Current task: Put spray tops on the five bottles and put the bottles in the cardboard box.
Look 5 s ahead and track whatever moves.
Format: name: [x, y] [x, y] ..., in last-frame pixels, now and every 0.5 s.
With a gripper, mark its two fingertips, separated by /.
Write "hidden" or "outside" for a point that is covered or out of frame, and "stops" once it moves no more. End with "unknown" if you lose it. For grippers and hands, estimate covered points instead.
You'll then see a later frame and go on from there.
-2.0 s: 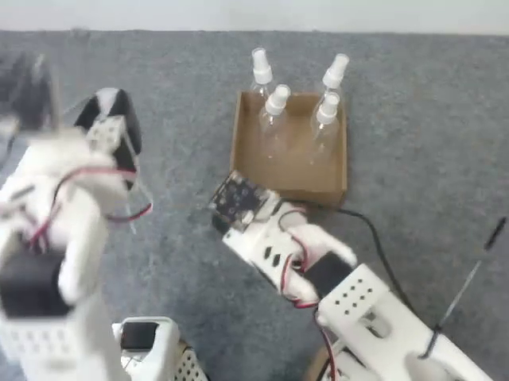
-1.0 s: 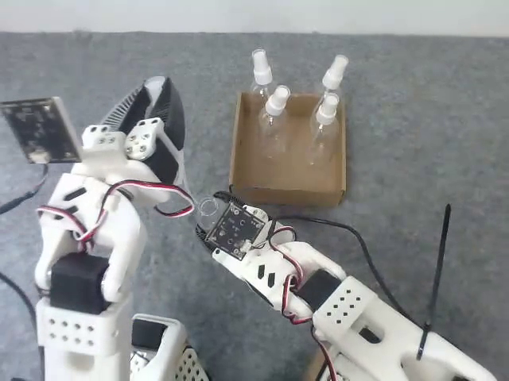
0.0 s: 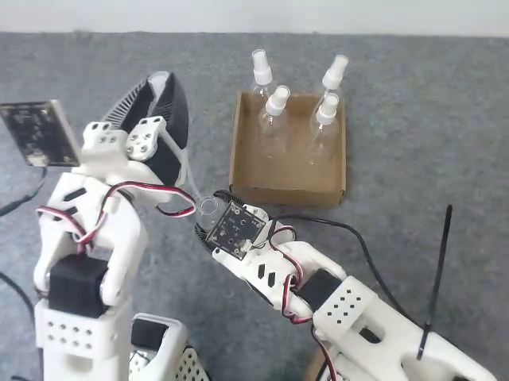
white spray top with tube: [169, 111] [200, 157] [208, 168] [216, 179] [234, 162] [249, 149] [264, 117] [225, 113] [254, 120] [265, 104] [262, 109]
clear plastic bottle: [213, 220] [215, 220] [221, 219] [227, 217] [244, 202] [257, 191] [267, 165] [234, 159] [252, 161] [257, 141] [256, 144]
left gripper: [149, 78]/[172, 73] [185, 133]/[205, 129] [195, 146]/[215, 144] [204, 160]/[224, 160] [207, 149]/[237, 153] [197, 147]/[240, 155] [187, 173]/[240, 191] [199, 179]/[247, 210] [202, 176]/[251, 202] [154, 166]/[169, 171] [142, 164]/[148, 164]
right gripper: [196, 225]/[215, 193] [198, 228]/[216, 195] [205, 229]/[227, 200] [212, 231]/[238, 204] [223, 212]/[250, 180] [231, 193]/[262, 162] [240, 155]/[278, 133] [210, 156]/[247, 135] [225, 151]/[267, 136] [236, 127]/[274, 117] [239, 132]/[273, 122]

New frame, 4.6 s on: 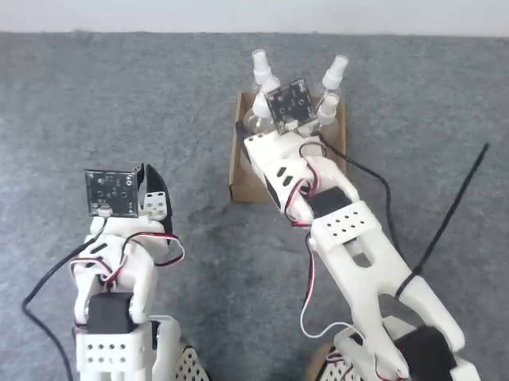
white spray top with tube: [265, 100] [261, 111] [257, 121] [258, 123] [259, 125] [259, 125] [265, 130] [270, 138] [271, 141] [272, 143] hidden
clear plastic bottle: [257, 136] [256, 146] [255, 154] [255, 155] [255, 156] [255, 156] [259, 159] [266, 164] [267, 166] [268, 168] hidden
clear bottle with white spray top: [274, 124] [274, 124] [274, 124] [274, 124] [274, 124] [274, 124] [274, 124] [277, 116] [278, 114] [280, 120] [281, 121]
right gripper: [238, 122]/[274, 113] [239, 135]/[273, 124] [239, 145]/[272, 133] [239, 147]/[272, 134] [239, 148]/[273, 135] [239, 148]/[275, 134] [242, 148]/[284, 132] [244, 147]/[291, 130] [244, 147]/[292, 130] [244, 143]/[293, 128] [244, 129]/[297, 118]

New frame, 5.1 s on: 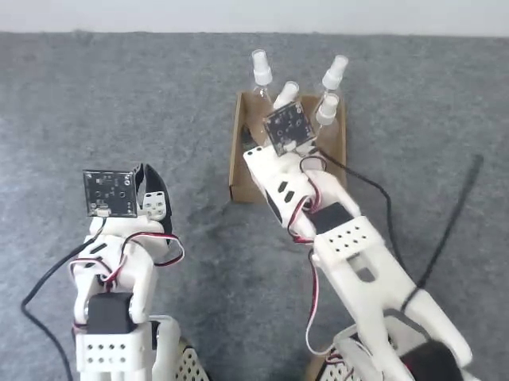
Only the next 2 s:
left gripper: [142, 164]/[147, 164] [134, 174]/[140, 174] [126, 184]/[132, 185] [132, 199]/[138, 199] [139, 212]/[145, 212]
right gripper: [244, 125]/[298, 116] [291, 166]/[325, 160] [337, 206]/[352, 205] [356, 222]/[367, 222] [366, 230]/[376, 231]

